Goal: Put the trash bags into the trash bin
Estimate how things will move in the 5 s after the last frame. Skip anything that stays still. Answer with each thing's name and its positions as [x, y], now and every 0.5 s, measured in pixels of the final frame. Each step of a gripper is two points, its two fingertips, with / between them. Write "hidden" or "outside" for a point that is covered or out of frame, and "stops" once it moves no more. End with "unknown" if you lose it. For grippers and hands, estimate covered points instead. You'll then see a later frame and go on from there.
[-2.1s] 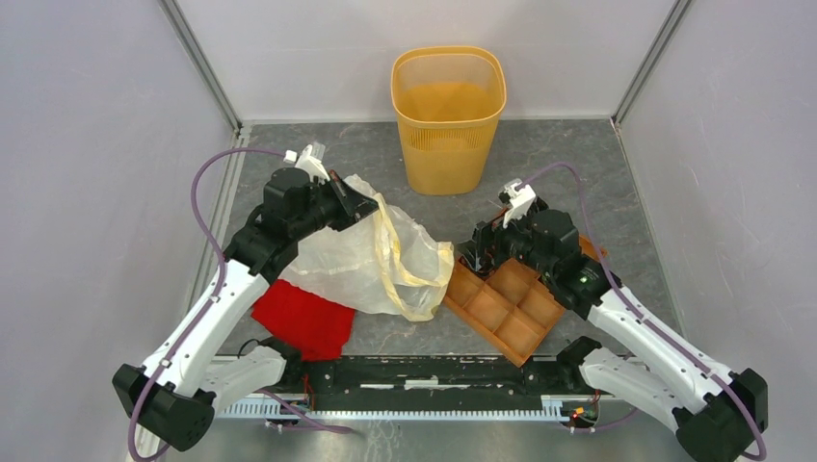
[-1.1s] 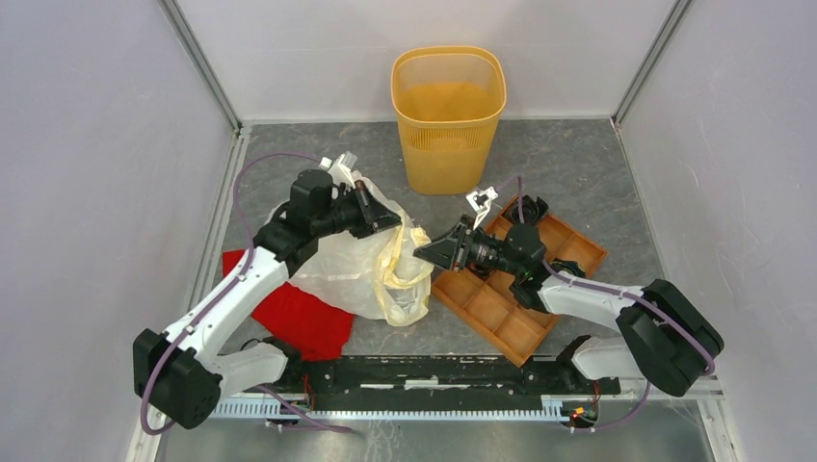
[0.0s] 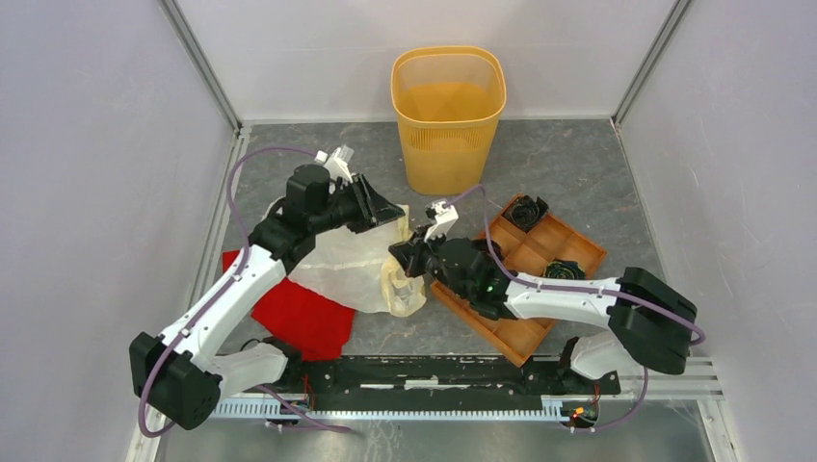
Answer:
translucent pale yellow trash bag: [350, 257] [379, 248] [395, 256] [425, 248] [468, 204] [489, 164] [445, 163] [452, 148] [451, 142] [444, 140] [439, 137]
yellow mesh trash bin: [448, 119] [448, 119] [455, 121] [456, 132] [432, 163] [407, 193] [408, 199] stops
robot's left gripper: [397, 214]/[403, 211] [362, 124]/[397, 116] [390, 108]/[413, 103] [399, 116]/[400, 116] [366, 145]/[367, 145] [345, 175]/[347, 174] [321, 175]/[347, 173] [260, 172]/[297, 161] [266, 168]/[302, 163] [330, 163]/[353, 170] [394, 140]/[407, 141]
robot's right gripper: [392, 245]/[392, 245] [430, 248]/[430, 248] [445, 271]/[445, 271] [482, 243]/[482, 243] [558, 154]/[558, 154] [586, 93]/[586, 93] [539, 98]/[539, 98] [552, 109]/[552, 109] [556, 103]/[556, 103] [528, 103]/[528, 103] [500, 94]/[500, 94]

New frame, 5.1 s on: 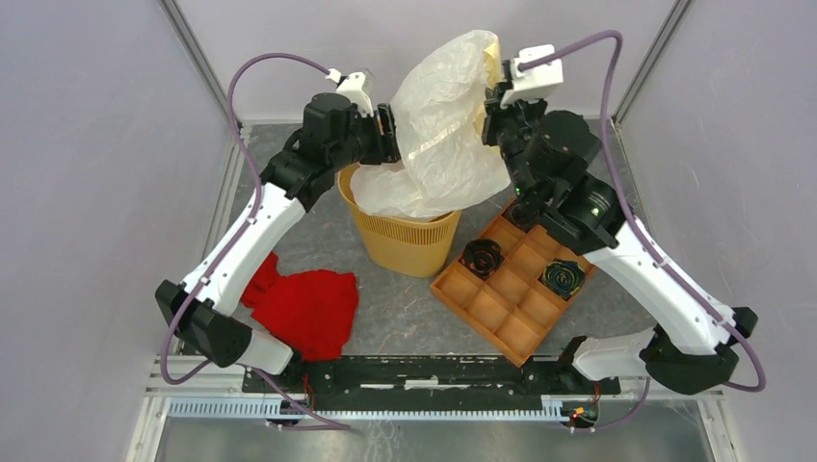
translucent pale yellow trash bag: [438, 137] [436, 140] [433, 146] [427, 161] [419, 175] [418, 181] [418, 177] [417, 172] stops
robot's left gripper: [390, 142]/[411, 142] [328, 143]/[366, 152] [412, 172]/[430, 174] [399, 166]/[426, 166] [349, 152]/[384, 151] [390, 150]/[421, 147] [363, 154]/[390, 153] [409, 177]/[423, 176] [415, 171]/[425, 170] [396, 187]/[396, 187] [391, 192]/[391, 192]
robot's right gripper: [490, 87]/[490, 87] [490, 89]/[490, 89] [482, 89]/[482, 89] [451, 113]/[451, 113] [415, 153]/[415, 153] [427, 153]/[427, 153] [421, 147]/[422, 146] [420, 136]/[423, 135] [415, 138]/[420, 136] [416, 153]/[454, 126] [473, 164]/[517, 151]

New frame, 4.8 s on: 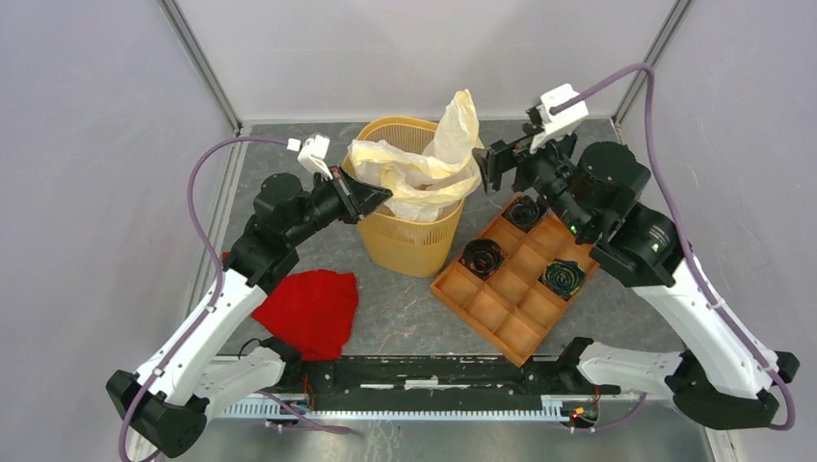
translucent pale yellow trash bag: [420, 168] [420, 170] [416, 171] [414, 170] [413, 170] [408, 181] [407, 196] [408, 197] [408, 199] [415, 195] [416, 195]
robot's left gripper: [390, 191]/[390, 191] [392, 195]/[392, 195] [376, 199]/[391, 197] [361, 187]/[380, 183] [376, 179]/[383, 176] [356, 199]/[356, 199] [360, 236]/[360, 236] [337, 247]/[354, 239] [316, 220]/[341, 209] [311, 223]/[344, 215] [338, 235]/[358, 233]
robot's right gripper: [473, 148]/[521, 125] [460, 179]/[487, 175] [469, 179]/[469, 179] [463, 177]/[463, 177] [463, 177]/[463, 177] [464, 195]/[465, 195] [471, 220]/[471, 220] [477, 215]/[501, 204] [462, 162]/[494, 146] [477, 135]/[490, 129] [488, 134]/[488, 134]

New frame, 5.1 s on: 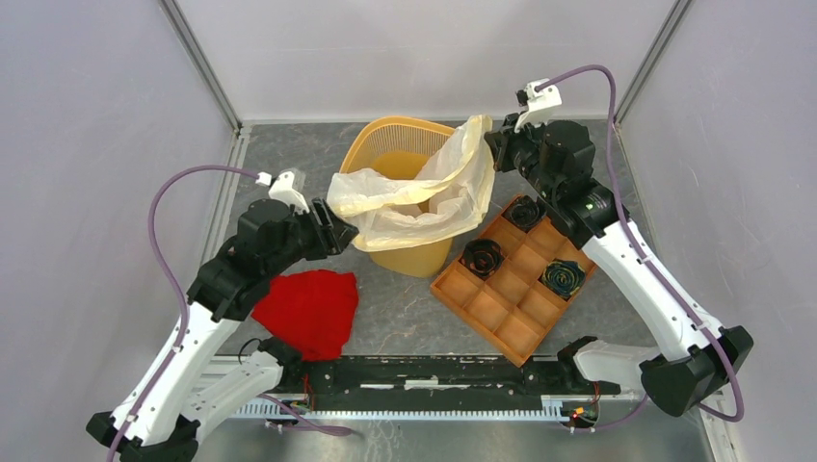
translucent pale yellow trash bag: [416, 195] [416, 187] [411, 185] [410, 185] [412, 185] [413, 185] [414, 185] [411, 178] [408, 174] stops
robot's left gripper: [337, 232]/[356, 228] [334, 208]/[340, 205] [336, 204]/[336, 204] [338, 227]/[343, 225] [293, 214]/[331, 206] [376, 143]/[411, 154] [375, 147]/[394, 154] [382, 125]/[388, 127] [347, 108]/[348, 107] [347, 144]/[348, 144] [332, 151]/[338, 148]
robot's right gripper: [489, 133]/[489, 133] [503, 130]/[503, 130] [488, 141]/[488, 141] [469, 154]/[483, 149] [493, 157]/[530, 144] [493, 174]/[518, 171] [488, 163]/[504, 159] [487, 152]/[493, 151] [477, 147]/[477, 147] stops

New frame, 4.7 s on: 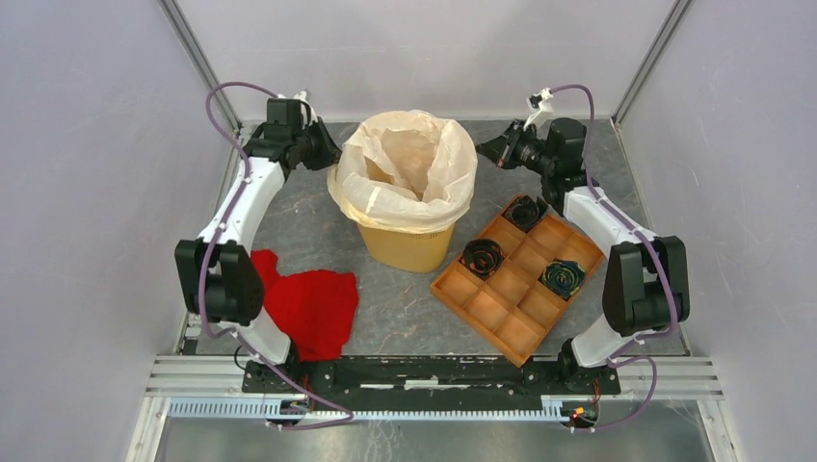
robot's left gripper: [343, 158]/[345, 157] [325, 153]/[338, 148] [301, 179]/[323, 170] [332, 210]/[332, 210] [352, 222]/[352, 222] [349, 213]/[349, 213] [349, 211]/[349, 211] [348, 209]/[348, 209] [352, 218]/[352, 218] [331, 225]/[343, 217] [312, 219]/[336, 206]
robot's right gripper: [476, 148]/[476, 148] [475, 146]/[475, 146] [477, 143]/[477, 143] [473, 145]/[473, 145] [471, 158]/[471, 158] [505, 164]/[520, 165] [474, 175]/[477, 176] [472, 181]/[472, 181] [471, 197]/[471, 197] [485, 193]/[497, 193] [487, 131]/[525, 119]

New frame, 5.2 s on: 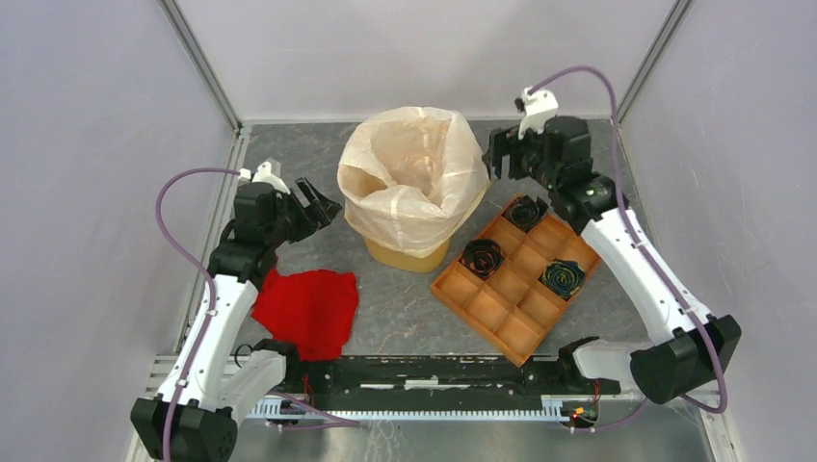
translucent pale yellow trash bag: [411, 180] [407, 184] [408, 185] [408, 185] [408, 185] [408, 185] [408, 185] [409, 185] [406, 185] [411, 180] [425, 165]
yellow mesh trash bin: [407, 193] [407, 193] [407, 193] [407, 193] [407, 193] [407, 193] [408, 193] [408, 193] [406, 193] [410, 189] [423, 178]
robot's left gripper: [314, 220]/[339, 207] [319, 220]/[342, 207] [313, 210]/[338, 197] [315, 221]/[341, 207] [317, 227]/[342, 213] [316, 229]/[342, 216] [313, 232]/[339, 220] [314, 239]/[340, 226] [319, 242]/[344, 229] [353, 261]/[374, 251] [393, 248]/[413, 240]
robot's right gripper: [485, 155]/[519, 146] [475, 200]/[498, 194] [493, 140]/[531, 127] [391, 165]/[408, 146] [407, 194]/[413, 186] [403, 212]/[409, 204] [394, 227]/[411, 206] [394, 223]/[412, 201] [387, 195]/[412, 171] [413, 143]/[451, 115] [484, 200]/[525, 175]

